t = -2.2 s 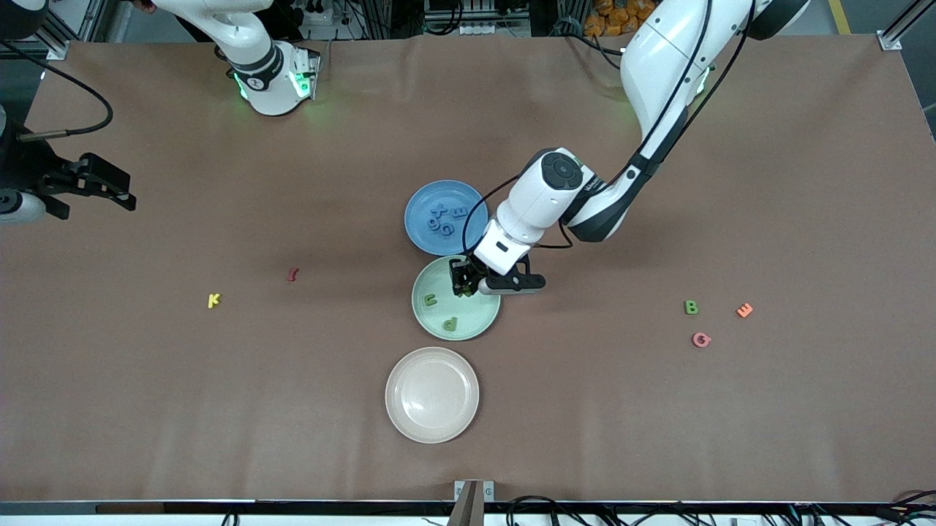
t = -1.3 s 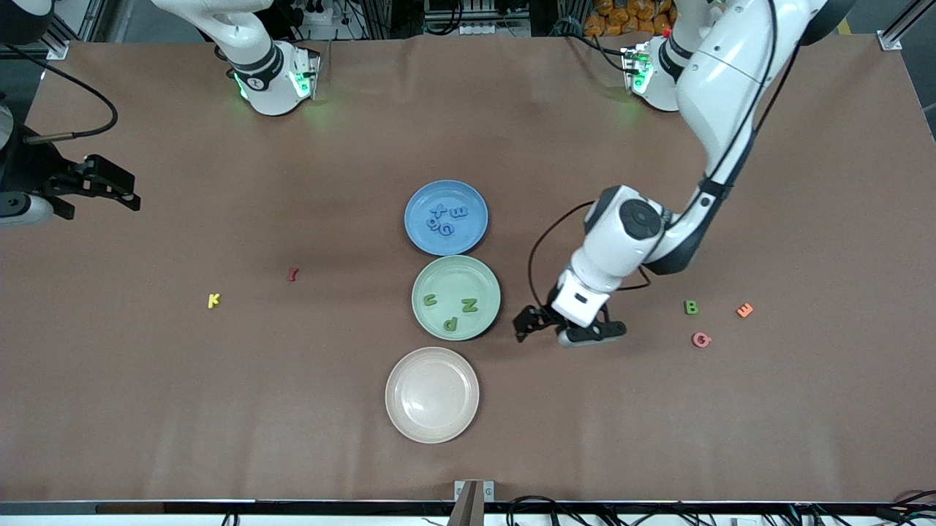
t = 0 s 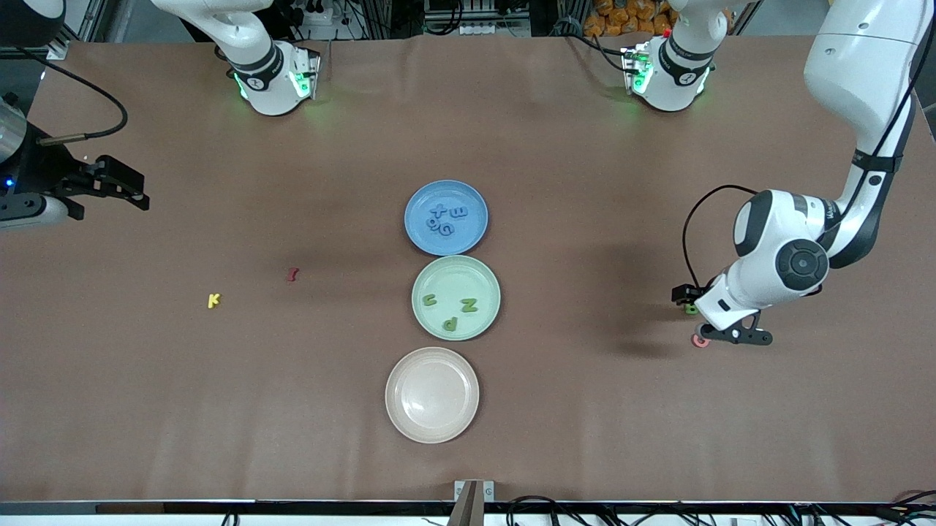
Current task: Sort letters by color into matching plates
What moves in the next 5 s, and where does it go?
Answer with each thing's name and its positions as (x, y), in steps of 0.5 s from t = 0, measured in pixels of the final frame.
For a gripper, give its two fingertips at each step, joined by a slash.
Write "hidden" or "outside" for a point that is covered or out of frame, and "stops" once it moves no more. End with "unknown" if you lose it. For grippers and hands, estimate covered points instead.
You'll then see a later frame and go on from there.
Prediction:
green letter B: (690, 307) (690, 307) (690, 307) (690, 307) (690, 307) (690, 315) (690, 326) (630, 326) (560, 317) (502, 296) (484, 296)
robot's left gripper: (680, 302)/(722, 307) (703, 296)/(743, 297) (688, 305)/(726, 301) (674, 305)/(711, 302) (678, 306)/(708, 304) (689, 308)/(701, 307) (688, 325)/(699, 324) (624, 333)/(635, 330) (553, 319)/(564, 315) (486, 291)/(497, 287) (484, 295)/(497, 289)

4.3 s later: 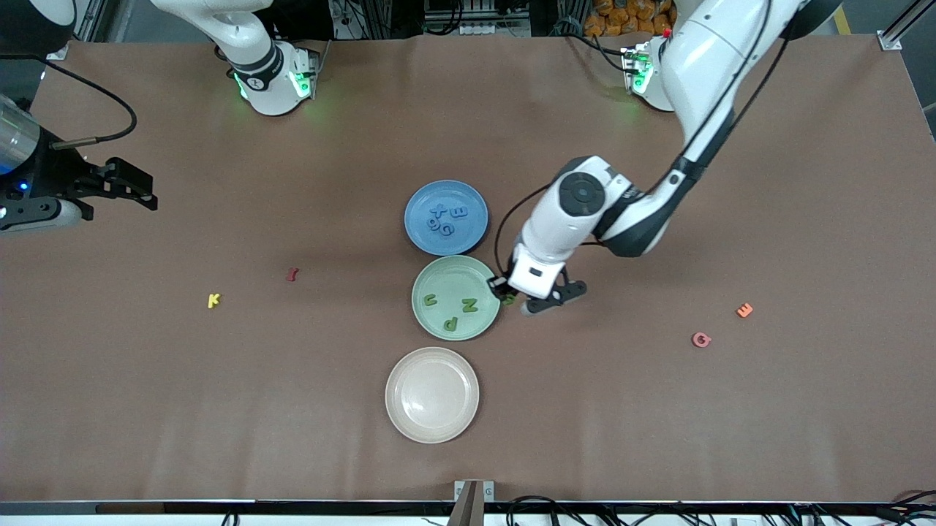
green letter B: (507, 298) (489, 293) (474, 310) (471, 316) stops
robot's left gripper: (500, 297)/(510, 293) (483, 291)/(494, 287) (481, 302)/(510, 289) (525, 322)/(561, 306) (595, 306)/(637, 297) (632, 292)/(673, 285) (634, 270)/(673, 264) (662, 271)/(708, 267) (703, 258)/(757, 254) (797, 252)/(858, 252) (806, 244)/(867, 244)
robot's right gripper: (96, 214)/(154, 205) (97, 214)/(155, 205) (100, 214)/(159, 205) (105, 214)/(162, 204) (102, 214)/(160, 205) (84, 220)/(145, 211) (68, 223)/(128, 215) stops

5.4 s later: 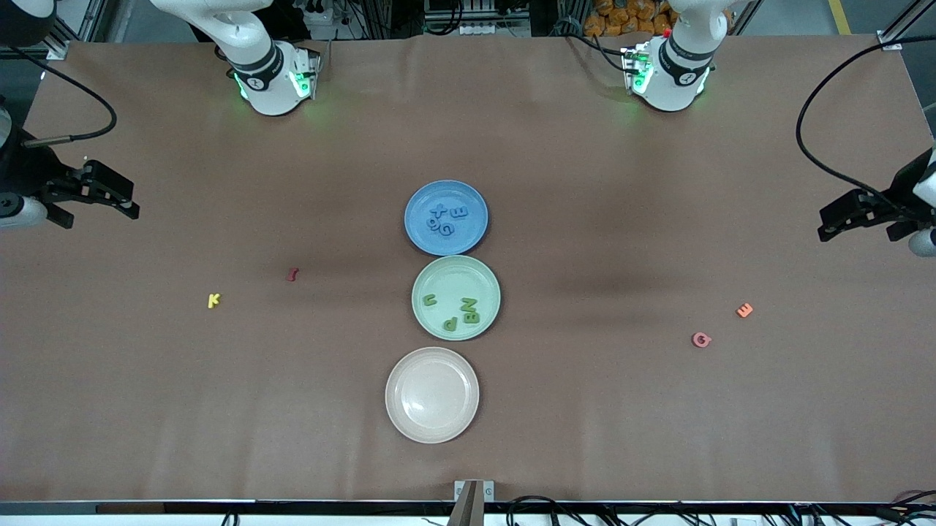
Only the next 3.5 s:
robot's left gripper: (823, 235)/(887, 234) (824, 197)/(892, 197) (798, 196)/(861, 199) (803, 198)/(865, 201) (801, 200)/(865, 204) (805, 203)/(870, 207) stops

